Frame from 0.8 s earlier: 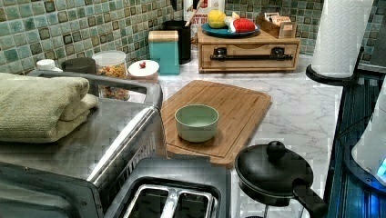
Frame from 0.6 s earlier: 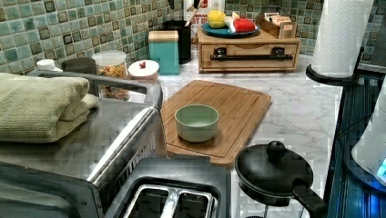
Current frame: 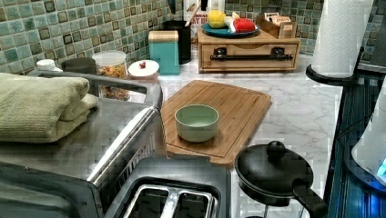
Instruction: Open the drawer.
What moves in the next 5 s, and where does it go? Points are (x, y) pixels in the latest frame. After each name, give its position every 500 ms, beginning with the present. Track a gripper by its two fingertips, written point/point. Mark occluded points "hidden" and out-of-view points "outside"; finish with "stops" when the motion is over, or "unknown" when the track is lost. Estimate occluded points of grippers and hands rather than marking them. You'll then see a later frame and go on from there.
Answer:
black robot gripper: (173, 13)/(204, 10) (195, 28)/(218, 21) (218, 40)/(244, 26) (240, 45)/(268, 27) (247, 53)/(276, 36) (244, 58)/(273, 42) (242, 59)/(272, 44) (250, 65)/(278, 51) (253, 70)/(280, 56) (250, 72)/(277, 58) (254, 73)/(270, 60)

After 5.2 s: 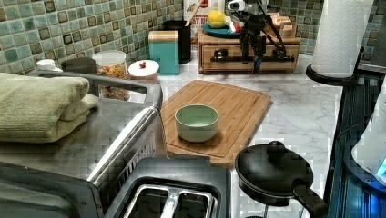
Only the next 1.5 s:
wooden drawer with black handle: (247, 51) (248, 54) (251, 60) (254, 66)
black robot gripper: (256, 73)/(267, 61) (258, 75)/(261, 66) (260, 84)/(263, 74) (261, 92)/(264, 82)

